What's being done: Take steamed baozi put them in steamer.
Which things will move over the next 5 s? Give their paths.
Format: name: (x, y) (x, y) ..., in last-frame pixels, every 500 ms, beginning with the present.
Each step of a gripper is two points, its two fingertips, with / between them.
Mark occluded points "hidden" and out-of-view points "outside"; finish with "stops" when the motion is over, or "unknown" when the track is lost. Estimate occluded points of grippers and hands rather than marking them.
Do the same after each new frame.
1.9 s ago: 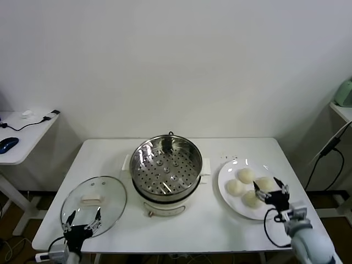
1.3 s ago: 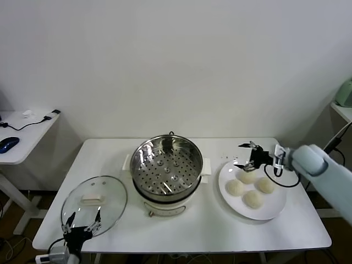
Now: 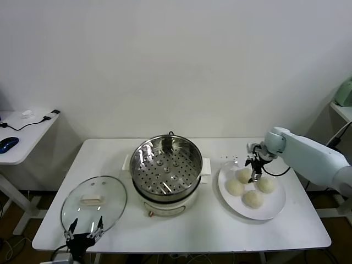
white baozi: (245, 176) (245, 174) (232, 148) (198, 139) (176, 148) (172, 152) (169, 153) stops
robot's left gripper: (77, 219)/(101, 216) (77, 220)/(102, 217) (80, 215)/(104, 213) (81, 211)/(106, 209) (80, 212)/(105, 210) (80, 213)/(104, 210) (81, 212)/(105, 209) (82, 211)/(107, 209) stops
robot's right gripper: (247, 168)/(249, 184) (247, 169)/(248, 181) (229, 133)/(234, 146) (177, 136)/(191, 146) (169, 149)/(183, 153) (164, 151)/(178, 155) (161, 149)/(179, 155) (183, 130)/(202, 141) (238, 149)/(249, 168) (243, 172)/(248, 192) (238, 177)/(240, 195)

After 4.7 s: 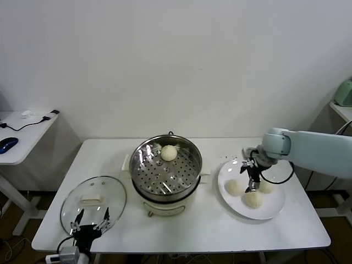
white baozi: (235, 188) (234, 188) (232, 186) (223, 157) (188, 142) (155, 159) (146, 168) stops
robot's left gripper: (83, 210)/(108, 207) (84, 211)/(108, 209) (84, 210)/(108, 208) (86, 207)/(110, 205) (89, 203)/(113, 202) (91, 205)/(115, 204) (91, 206)/(115, 205) (91, 206)/(115, 205) (91, 205)/(116, 204) (88, 206)/(113, 204) (88, 208)/(112, 206)
robot's right gripper: (242, 175)/(245, 194) (236, 179)/(238, 196) (235, 180)/(236, 191) (228, 148)/(230, 160) (176, 137)/(178, 150) (153, 155)/(155, 168) (147, 163)/(148, 175) (148, 156)/(150, 175) (185, 137)/(190, 157) (244, 160)/(251, 181) (257, 183)/(263, 203)

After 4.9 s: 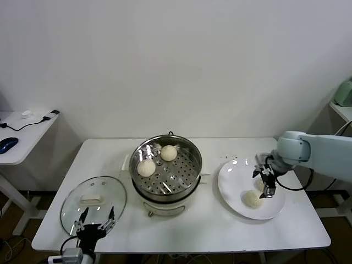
white baozi: (254, 199) (254, 199) (252, 193) (243, 167) (197, 154) (174, 177) (166, 185) stops
robot's right gripper: (256, 180)/(262, 201) (255, 187)/(259, 207) (253, 190)/(256, 205) (244, 162)/(247, 175) (187, 144)/(198, 156) (165, 178)/(180, 183) (157, 185)/(176, 188) (162, 161)/(184, 168) (228, 128)/(242, 144) (270, 158)/(279, 176) (271, 172)/(277, 191)

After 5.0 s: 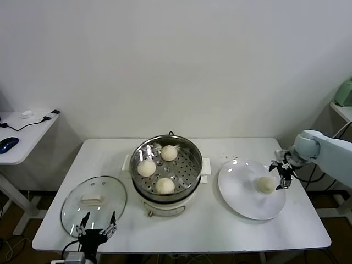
white baozi: (266, 185) (266, 185) (262, 176) (225, 143) (191, 147) (184, 161) (184, 165) (184, 168) stops
robot's left gripper: (90, 212)/(114, 211) (89, 212)/(114, 211) (89, 212)/(114, 211) (93, 207)/(117, 206) (93, 206)/(118, 205) (94, 207)/(119, 206) (94, 207)/(119, 207) (95, 205)/(119, 204) (91, 196)/(116, 195) (86, 190)/(111, 190) (70, 189)/(97, 192)
robot's right gripper: (271, 172)/(277, 191) (266, 176)/(270, 192) (264, 172)/(267, 185) (225, 131)/(228, 145) (188, 142)/(190, 156) (187, 159)/(189, 172) (185, 158)/(189, 176) (179, 128)/(179, 147) (197, 88)/(185, 105) (237, 115)/(219, 124) (257, 163)/(238, 166)

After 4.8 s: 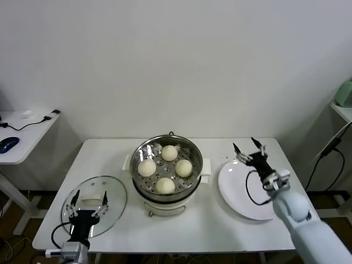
glass lid with white handle: (94, 207) (94, 207) (94, 207) (94, 207) (94, 207) (92, 196) (89, 182) (86, 168) (128, 162) (159, 161) (167, 163)
robot's left gripper: (80, 190)/(106, 191) (70, 191)/(91, 199) (81, 197)/(91, 207) (84, 190)/(91, 201) (87, 189)/(92, 197) (89, 191)/(90, 193) (75, 182)/(76, 182) (77, 152)/(78, 153) (120, 144)/(121, 146) (156, 140)/(157, 142) (166, 145)/(166, 146)
robot's right gripper: (252, 142)/(233, 147) (261, 180)/(241, 182) (263, 191)/(243, 192) (265, 196)/(245, 197) (264, 197)/(244, 198) (261, 198)/(241, 199) (263, 195)/(243, 196) (264, 194)/(243, 195) (260, 196)/(239, 199) (262, 198)/(241, 200) (267, 199)/(245, 201)

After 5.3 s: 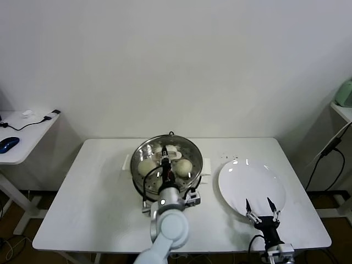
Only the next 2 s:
robot's left gripper: (164, 146)/(165, 147) (163, 147)/(163, 149) (164, 144)/(167, 154) (142, 136)/(157, 150) (83, 156)/(110, 160)
robot's right gripper: (267, 200)/(246, 201) (264, 200)/(242, 201) (261, 199)/(240, 201) (263, 197)/(242, 198) (265, 193)/(244, 194)

